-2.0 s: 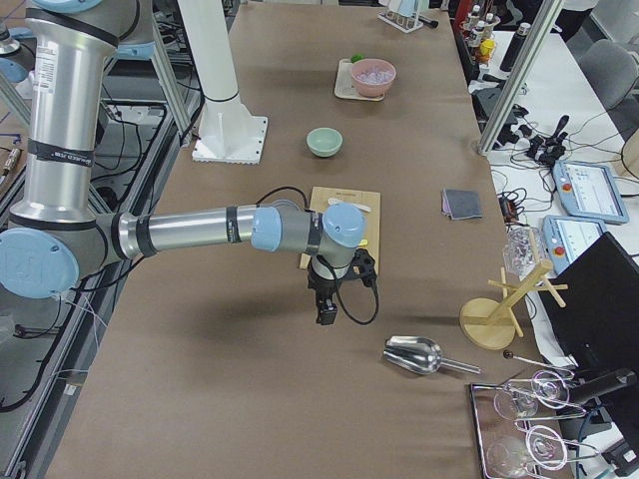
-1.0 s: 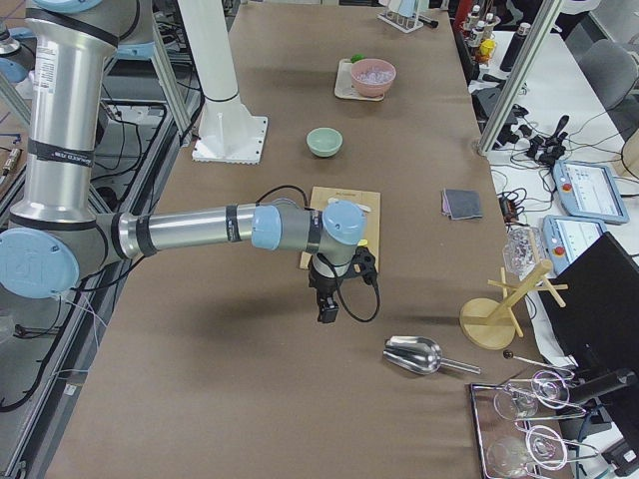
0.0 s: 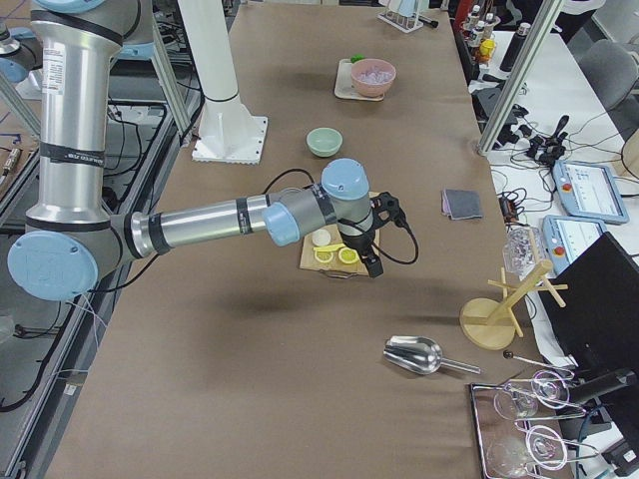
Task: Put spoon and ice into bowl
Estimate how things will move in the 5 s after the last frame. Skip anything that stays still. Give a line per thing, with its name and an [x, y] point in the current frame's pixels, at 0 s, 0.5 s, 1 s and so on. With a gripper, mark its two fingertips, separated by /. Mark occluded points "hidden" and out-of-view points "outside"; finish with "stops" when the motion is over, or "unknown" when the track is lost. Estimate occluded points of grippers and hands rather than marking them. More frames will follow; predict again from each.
clear ice cube: [370, 78] [370, 78] [370, 78] [370, 78] [370, 78] [370, 78] [370, 78] [370, 78] [370, 78] [358, 88] [345, 98]
robot's left gripper: outside outside/[372, 4] [383, 36]/[374, 42] [378, 55]/[369, 63] [379, 65]/[371, 72] [378, 71]/[371, 77] [377, 73]/[371, 78] [375, 75]/[370, 79] [373, 76]/[370, 78] [374, 73]/[372, 74] [361, 92]/[360, 93]
robot's right gripper: [356, 246]/[373, 273] [368, 213]/[379, 237] [366, 191]/[374, 213] stops

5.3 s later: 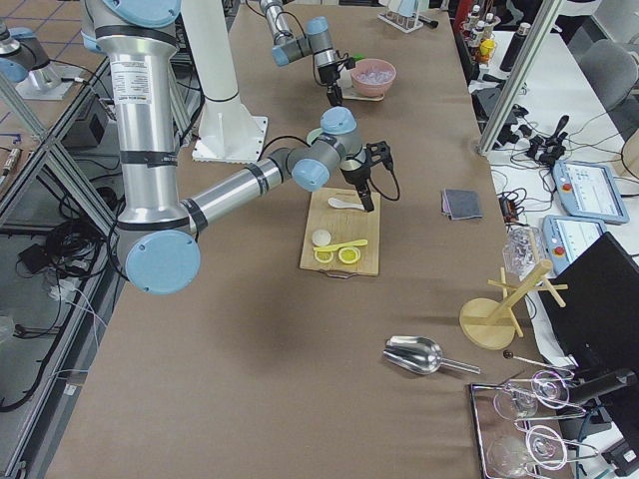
robot's left gripper: [341, 114]/[340, 115] [326, 128]/[325, 129] [323, 130]/[321, 133] [336, 102]/[331, 110] [352, 69]/[348, 78] [373, 30]/[366, 40] outside/[371, 4] outside/[365, 1] stops
robot's right gripper: [363, 188]/[370, 210] [363, 187]/[370, 208] [361, 181]/[366, 202] [360, 180]/[362, 202] [359, 183]/[361, 204] [358, 188]/[358, 209] [358, 193]/[357, 213] [356, 195]/[356, 213] [354, 205]/[354, 214] [353, 204]/[352, 213] [352, 205]/[351, 208]

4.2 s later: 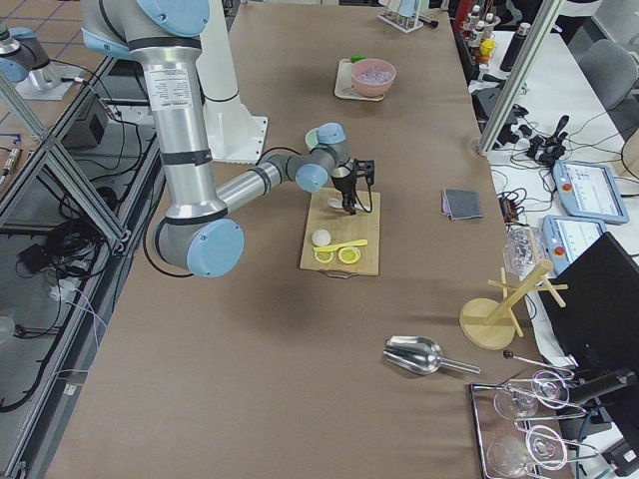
white spoon: [347, 205] [347, 199] [346, 193] [340, 176] [332, 154] [326, 134] [334, 139] [332, 143] [329, 146] hidden hidden
robot's left gripper: outside outside outside outside/[365, 0] outside/[364, 1] outside/[364, 1] outside/[364, 1] outside/[364, 1] outside/[361, 2] outside outside
robot's right gripper: [353, 204]/[353, 213] [352, 204]/[352, 212] [352, 200]/[351, 203] [345, 167]/[344, 170] [329, 142]/[328, 145] [330, 135]/[328, 138] [338, 140]/[336, 143] [343, 135]/[338, 143] [354, 130]/[350, 144] [372, 154]/[377, 171] [377, 215]/[390, 238]

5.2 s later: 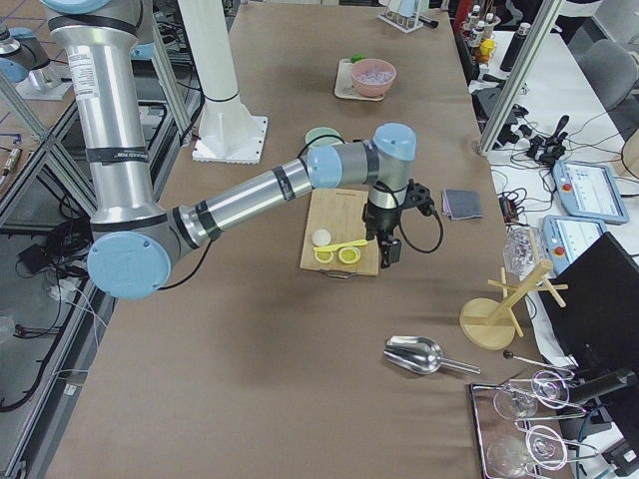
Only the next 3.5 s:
robot's right gripper: [369, 242]/[383, 267] [332, 291]/[342, 323] [323, 298]/[331, 331] stops

